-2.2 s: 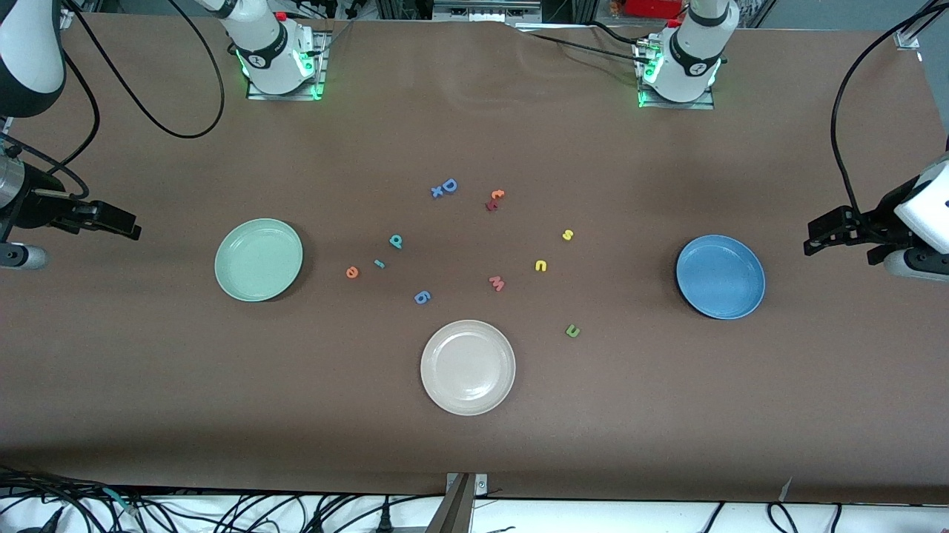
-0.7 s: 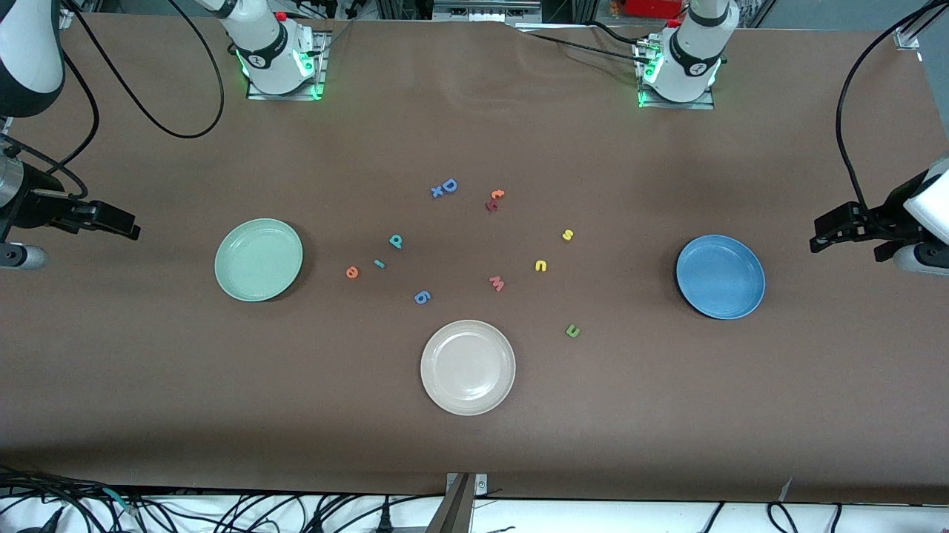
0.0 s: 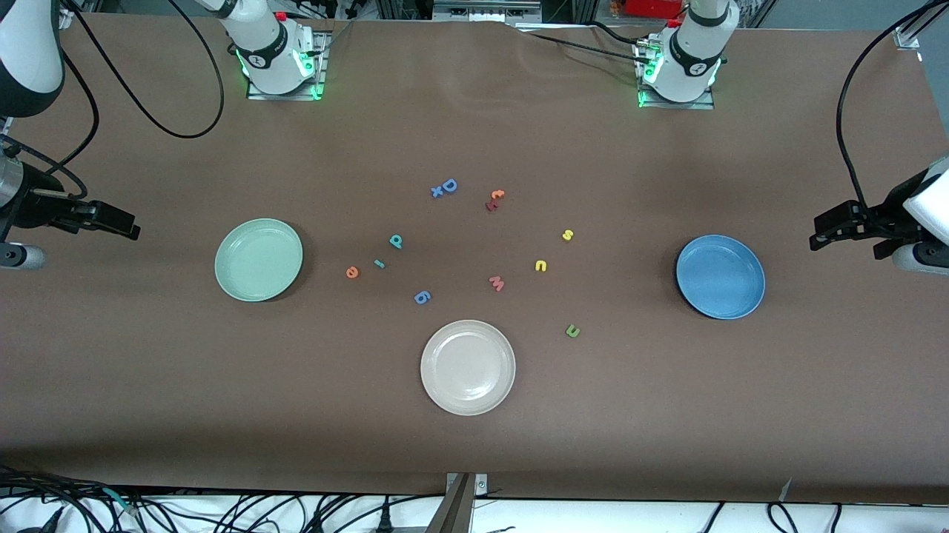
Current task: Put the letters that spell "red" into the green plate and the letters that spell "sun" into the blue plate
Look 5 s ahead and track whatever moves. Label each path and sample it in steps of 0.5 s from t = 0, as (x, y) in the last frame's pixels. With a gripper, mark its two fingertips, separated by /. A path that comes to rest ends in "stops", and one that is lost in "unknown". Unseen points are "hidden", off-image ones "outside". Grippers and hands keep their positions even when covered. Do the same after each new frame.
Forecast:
robot's right gripper: (81, 228)/(135, 234) (79, 228)/(134, 234) (78, 226)/(131, 236) (80, 225)/(133, 234) (82, 223)/(134, 232) (82, 223)/(135, 233) (83, 223)/(135, 233) (84, 223)/(136, 232) (116, 222)/(168, 233) (198, 228)/(246, 245) (307, 228)/(348, 249)

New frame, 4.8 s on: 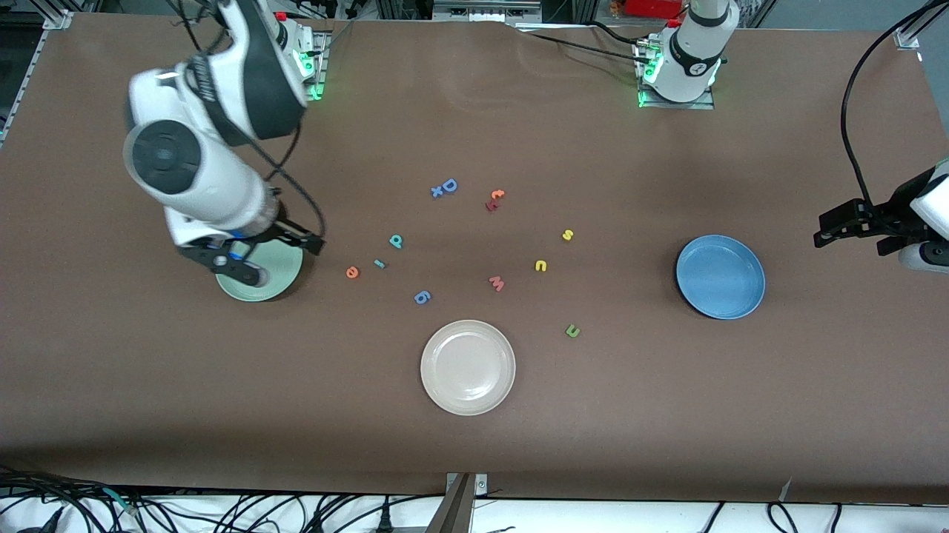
teal letter d: (396, 241) (396, 241) (396, 241) hidden hidden hidden hidden hidden hidden (273, 232) (253, 243)
robot's left gripper: (815, 242)/(873, 250) (814, 242)/(873, 249) (813, 240)/(871, 248) (782, 240)/(838, 251) (715, 252)/(764, 266) (666, 264)/(711, 280) (617, 269)/(661, 282) (588, 265)/(627, 279) (577, 249)/(614, 262) (562, 233)/(599, 242) (558, 227)/(593, 237)
robot's right gripper: (269, 226)/(313, 247) (342, 230)/(379, 251) (364, 230)/(396, 251) (374, 231)/(403, 251) (379, 235)/(404, 252) (382, 237)/(405, 254) (390, 244)/(400, 251) (390, 244)/(401, 252) (370, 233)/(382, 241) (258, 239)/(273, 244) (223, 254)/(237, 258)

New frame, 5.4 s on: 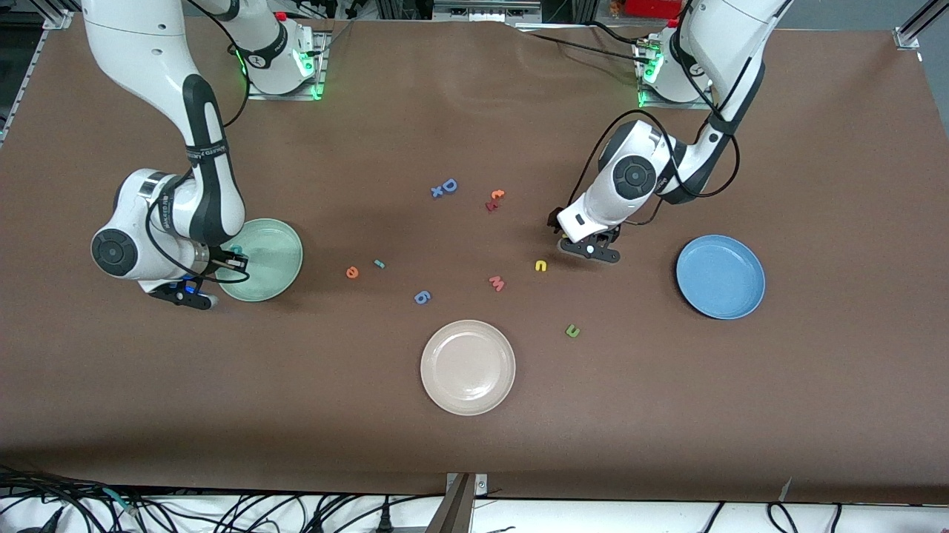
robot's right gripper: (230, 256)/(244, 259) (225, 254)/(258, 262) (255, 247)/(292, 259) (305, 248)/(339, 264) (322, 262)/(354, 279) (336, 263)/(367, 280) (343, 268)/(360, 278) (348, 272)/(357, 277) (341, 266)/(351, 272) (279, 257)/(290, 262) (240, 255)/(251, 259)

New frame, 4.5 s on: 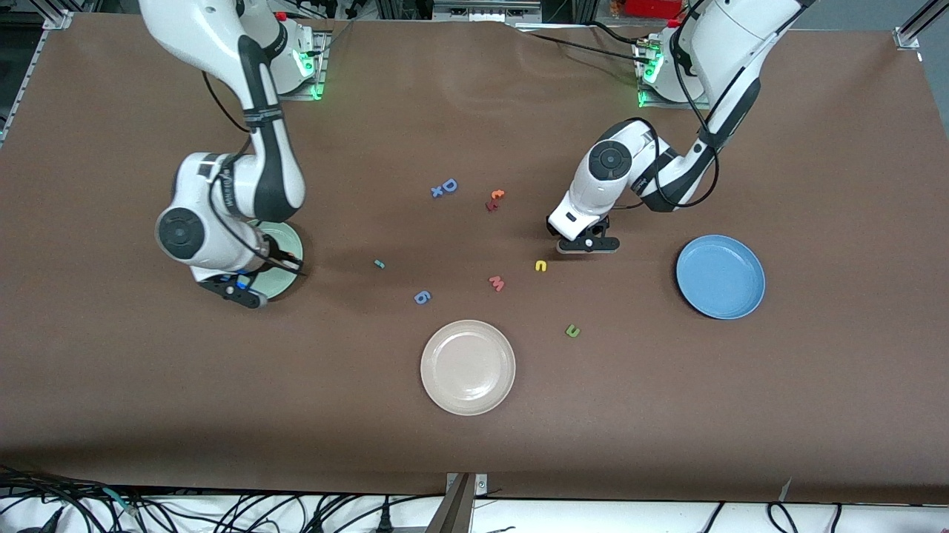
robot's left gripper: (561, 237)/(576, 237) (563, 237)/(576, 237) (564, 237)/(575, 237) (576, 247)/(586, 246) (635, 268)/(647, 267) (694, 276)/(706, 278) (713, 281)/(726, 284) (714, 287)/(736, 292) (687, 286)/(724, 292) (641, 291)/(680, 299) (607, 301)/(646, 312)
robot's right gripper: (285, 257)/(296, 262) (243, 255)/(254, 259) (251, 254)/(261, 258) (246, 251)/(269, 259) (272, 242)/(307, 257) (326, 240)/(358, 258) (354, 247)/(383, 266) (358, 253)/(386, 272) (367, 254)/(391, 270) (374, 260)/(387, 269) (376, 261)/(385, 267)

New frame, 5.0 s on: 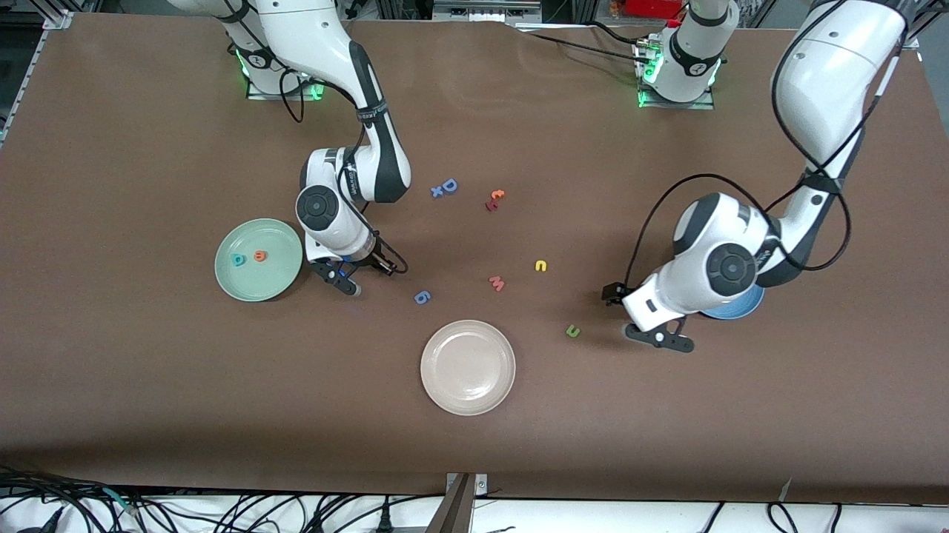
robot's left gripper: (609, 301)/(649, 312) (585, 307)/(624, 319) (570, 316)/(610, 328) (565, 328)/(604, 339) (557, 329)/(594, 341) (553, 325)/(590, 338) (555, 326)/(592, 338) (559, 327)/(588, 337) (564, 330)/(585, 337) stops
robot's right gripper: (376, 261)/(385, 267) (369, 259)/(377, 265) (295, 254)/(306, 259) (271, 247)/(281, 251) (250, 245)/(283, 258) (183, 228)/(226, 243) (112, 211)/(162, 226) (49, 223)/(85, 236) (53, 254)/(83, 264) (71, 242)/(125, 249) (54, 221)/(108, 227)

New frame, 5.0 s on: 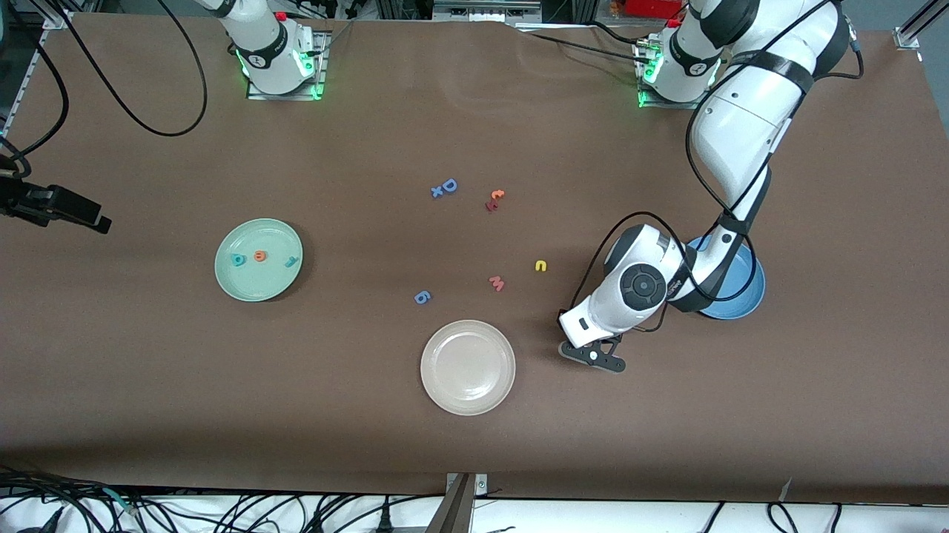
robot's left gripper: (569, 332)/(583, 337) (571, 333)/(582, 337) (574, 335)/(584, 338) (600, 333)/(610, 336) (647, 330)/(658, 335) (705, 310)/(717, 315) (727, 285)/(738, 289) (732, 276)/(742, 280) (716, 273)/(746, 284) (665, 271)/(704, 282) (612, 266)/(651, 276)
robot's right gripper: (53, 221)/(107, 228) (59, 223)/(114, 228) (55, 222)/(110, 227) (52, 221)/(106, 227) (71, 226)/(125, 230) (81, 229)/(139, 231) (80, 229)/(137, 231) (81, 229)/(139, 232) (83, 230)/(140, 233) stops

